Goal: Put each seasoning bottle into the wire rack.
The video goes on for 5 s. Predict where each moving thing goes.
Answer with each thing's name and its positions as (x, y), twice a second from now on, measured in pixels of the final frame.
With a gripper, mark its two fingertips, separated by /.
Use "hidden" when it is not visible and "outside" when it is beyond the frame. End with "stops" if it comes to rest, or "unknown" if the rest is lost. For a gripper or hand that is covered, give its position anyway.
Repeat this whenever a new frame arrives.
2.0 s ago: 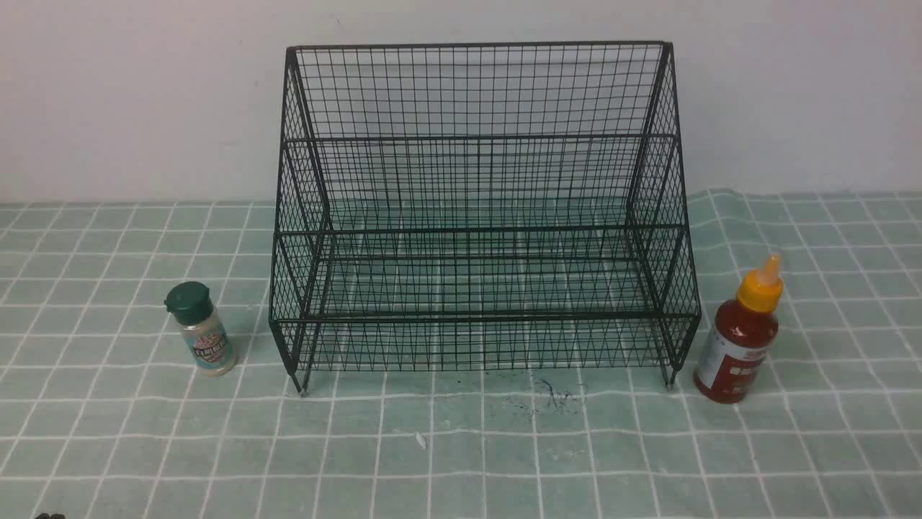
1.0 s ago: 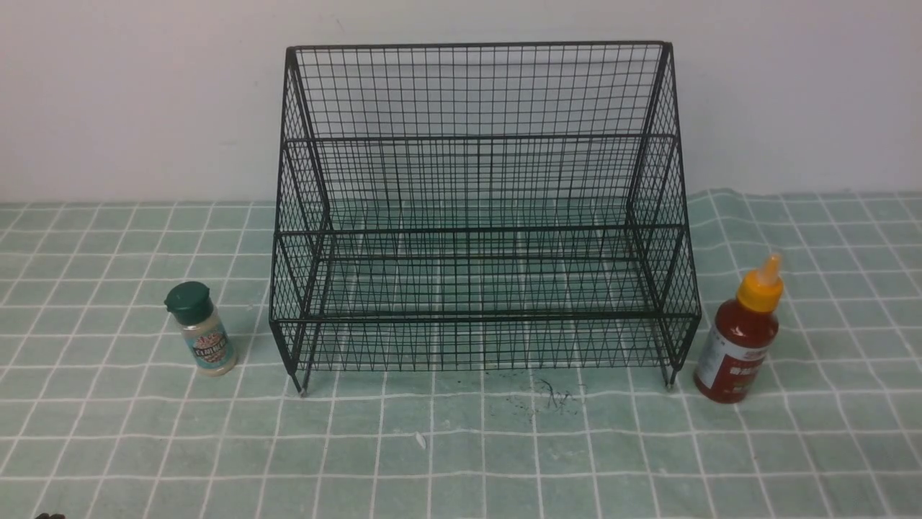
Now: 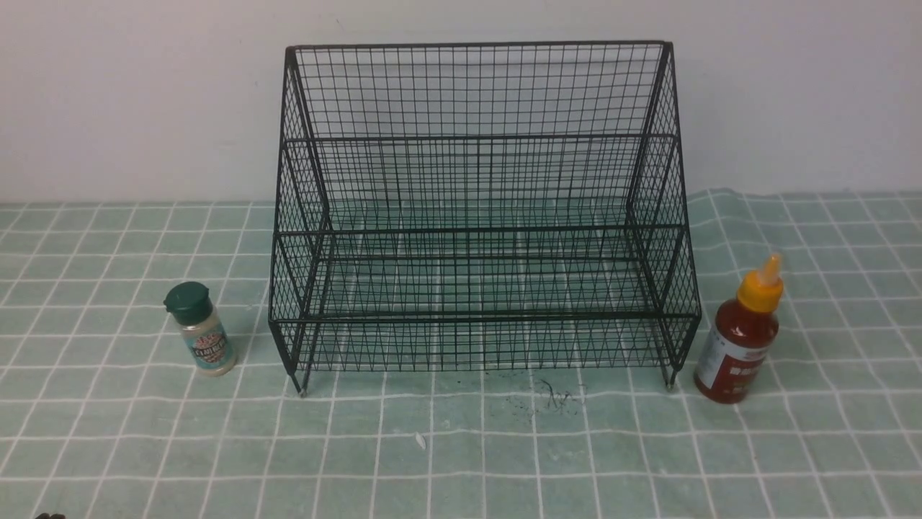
red sauce bottle with orange cap: (739, 337) (739, 337) (778, 298) (817, 258) (668, 219) (630, 262) (625, 293) stops
robot's right gripper: outside (799, 255)/(867, 259) (732, 300)/(790, 297) (812, 222)/(853, 217) (668, 164)/(705, 154) (616, 225)/(648, 217) (612, 256)/(660, 244) outside outside outside outside

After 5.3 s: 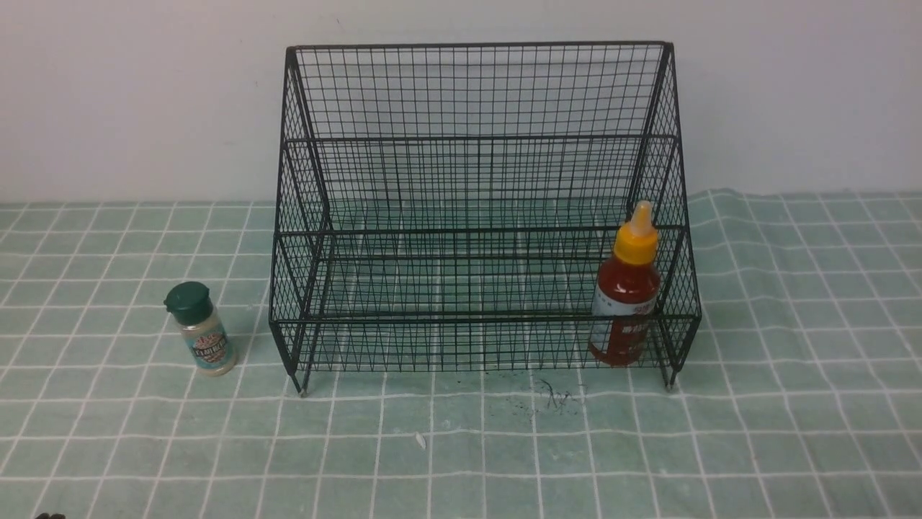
small shaker with green cap: (202, 329) (202, 329) (202, 329) (202, 329) (202, 329) (202, 329) (201, 329) (193, 276) (244, 223) (337, 277) (347, 301)
robot's left gripper: outside outside (44, 507)/(44, 507) outside (117, 338)/(117, 338) (163, 271)/(186, 273) (173, 300)/(233, 308) (150, 281)/(189, 286) (248, 177)/(292, 185) (325, 265)/(361, 274) (320, 279)/(372, 292)

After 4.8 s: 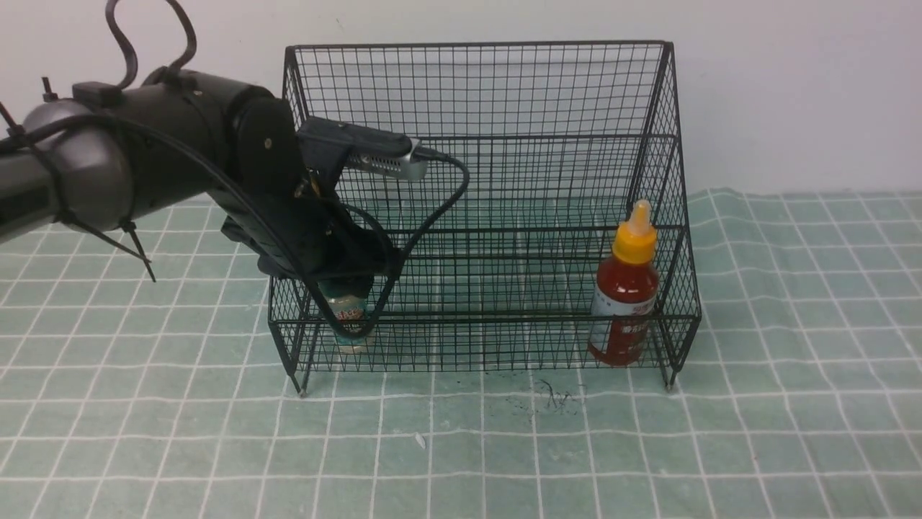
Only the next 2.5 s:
robot's left gripper: (332, 284)/(369, 293) (279, 158)/(309, 165) (42, 155)/(42, 155) outside outside outside

